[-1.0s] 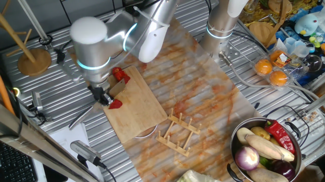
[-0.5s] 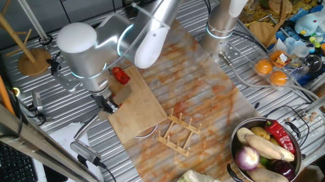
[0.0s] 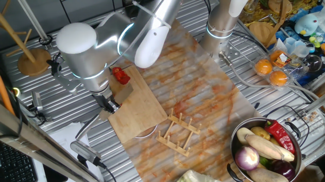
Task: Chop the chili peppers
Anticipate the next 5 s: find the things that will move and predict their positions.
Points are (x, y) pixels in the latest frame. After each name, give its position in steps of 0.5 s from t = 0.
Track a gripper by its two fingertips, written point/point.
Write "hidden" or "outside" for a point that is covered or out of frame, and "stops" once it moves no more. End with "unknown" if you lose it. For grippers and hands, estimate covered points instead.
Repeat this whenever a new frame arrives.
steel kitchen knife: (105, 112) (107, 111) (120, 113) (133, 115) (142, 117) (149, 119) (159, 120) (162, 123) (164, 125) (165, 127) (165, 128)
gripper: (111, 111)/(111, 110) (111, 110)/(111, 110) (121, 110)/(121, 110) (141, 114)/(141, 114) (141, 116)/(141, 116) (144, 116)/(143, 116) (161, 118)/(160, 118) (164, 122)/(164, 122) (164, 124)/(164, 124) (166, 124)/(166, 124) (165, 127)/(164, 127)

